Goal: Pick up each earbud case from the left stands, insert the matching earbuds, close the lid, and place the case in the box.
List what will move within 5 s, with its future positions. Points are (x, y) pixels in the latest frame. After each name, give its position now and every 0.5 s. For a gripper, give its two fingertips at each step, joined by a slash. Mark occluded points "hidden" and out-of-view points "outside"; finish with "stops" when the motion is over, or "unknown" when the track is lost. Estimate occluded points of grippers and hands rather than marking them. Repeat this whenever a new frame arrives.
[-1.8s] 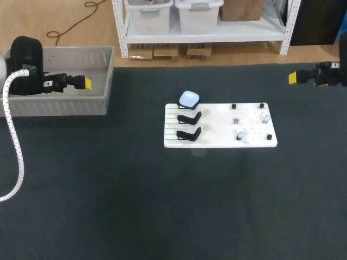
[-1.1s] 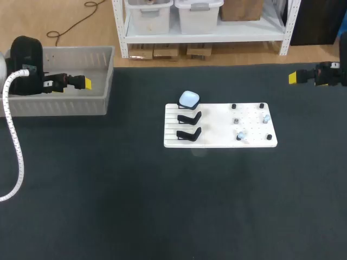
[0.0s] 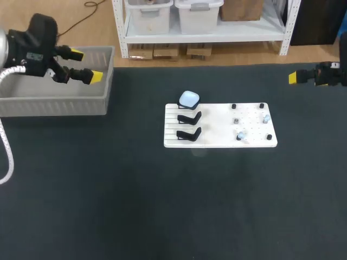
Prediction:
robot's left gripper: (82, 58)/(99, 76) (113, 61)/(119, 83) (143, 72)/(144, 93) (162, 82)/(160, 102) (171, 85)/(168, 104) (176, 89)/(175, 105) (181, 92)/(180, 106) (184, 93)/(184, 104) (187, 95)/(187, 104) (188, 97)/(188, 105) (189, 99)/(189, 104)

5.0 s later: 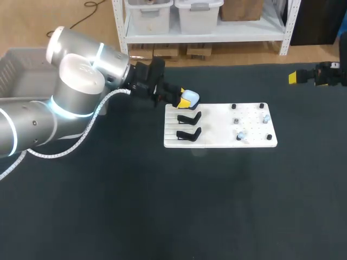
light blue earbud case: (190, 99) (187, 93) (181, 87) (177, 82) (179, 85) (181, 88) (183, 88) stops
robot's left gripper: (189, 99)/(189, 104) (187, 93)/(186, 98) (180, 77)/(179, 82) (178, 81)/(178, 87) (177, 82)/(178, 88) (183, 86)/(184, 93) (184, 88)/(184, 94) (186, 86)/(186, 92) stops
robot's right gripper: (291, 81)/(315, 83) (291, 81)/(315, 83) (291, 81)/(315, 83) (291, 81)/(315, 83) (291, 81)/(315, 83) (269, 88)/(292, 85) (242, 101)/(267, 95) (225, 108)/(250, 100) (203, 101)/(228, 92) (191, 96)/(217, 88) (188, 92)/(213, 85)

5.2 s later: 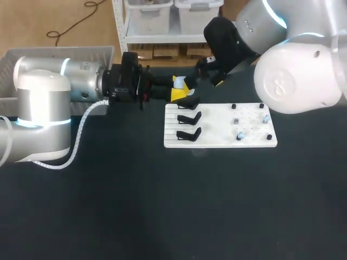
robot's right gripper: (187, 91)/(213, 84) (188, 84)/(214, 78) (201, 76)/(227, 64) (240, 89)/(267, 74) (256, 112)/(283, 94) (263, 120)/(283, 105) (261, 120)/(277, 111) (263, 122)/(276, 116) (264, 122)/(274, 117) stops

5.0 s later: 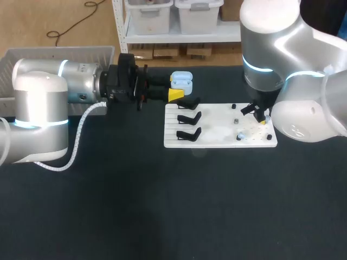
light blue earbud case: (182, 83) (182, 83) (182, 83) (182, 83) (182, 83) (182, 83) (182, 83) (183, 85) (185, 88) stops
light blue earbud: (267, 118) (268, 119) (267, 113) (251, 95) (228, 80) (221, 80) (217, 78) (209, 72) (204, 73) (197, 75) (189, 77)
robot's left gripper: (184, 85)/(183, 91) (184, 85)/(183, 91) (184, 85)/(183, 91) (184, 85)/(183, 91) (184, 85)/(183, 91) (184, 85)/(183, 91) (184, 85)/(183, 91) (184, 86)/(184, 93) (188, 90)/(187, 97) stops
robot's right gripper: (265, 122)/(272, 118) (266, 122)/(271, 119) (265, 116)/(271, 114) (254, 102)/(261, 100) (222, 83)/(230, 82) (217, 82)/(224, 80) (214, 80)/(221, 80) (205, 76)/(212, 76) (205, 74)/(211, 74) (197, 77)/(204, 78) (189, 77)/(195, 78)

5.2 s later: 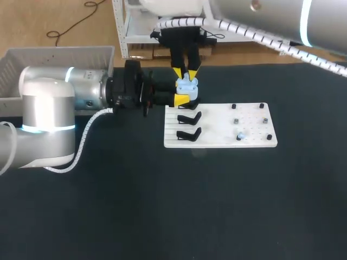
light blue earbud case: (187, 89) (187, 89) (187, 89) (187, 89) (187, 89) (187, 89) (187, 89) (187, 89) (178, 93) (175, 95) (175, 95)
light blue earbud: (187, 78) (188, 81) (189, 83) (189, 84) (190, 86) (191, 87) (191, 88) (191, 88) (182, 92) (179, 94) (179, 94)
robot's left gripper: (189, 90)/(189, 97) (189, 90)/(189, 97) (189, 90)/(189, 97) (189, 90)/(189, 97) (189, 90)/(189, 97) (189, 90)/(189, 97) (189, 90)/(189, 97) (189, 90)/(189, 97) (177, 95)/(177, 101) stops
robot's right gripper: (186, 78)/(192, 79) (187, 82)/(193, 83) (188, 83)/(194, 84) (189, 84)/(195, 85) (189, 87)/(195, 88) (182, 77)/(200, 81) (202, 79)/(221, 80) (226, 95)/(245, 98) (228, 107)/(247, 113) (232, 118)/(249, 122) (236, 126)/(253, 130)

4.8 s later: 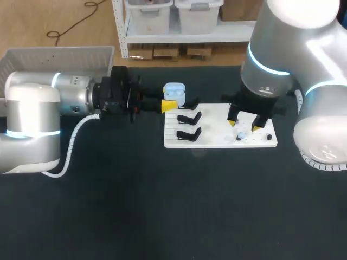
light blue earbud: (241, 135) (241, 135) (241, 135) (241, 136) (241, 136) (240, 128) (238, 109) (236, 90) (215, 79) (206, 73) (189, 76)
robot's right gripper: (235, 125)/(253, 129) (237, 131)/(252, 135) (239, 136)/(253, 139) (238, 135)/(249, 138) (239, 135)/(248, 138) (240, 136)/(246, 137) (241, 128)/(247, 130) (237, 95)/(244, 96) (211, 77)/(218, 77) (204, 75)/(211, 74) (186, 77)/(193, 75)

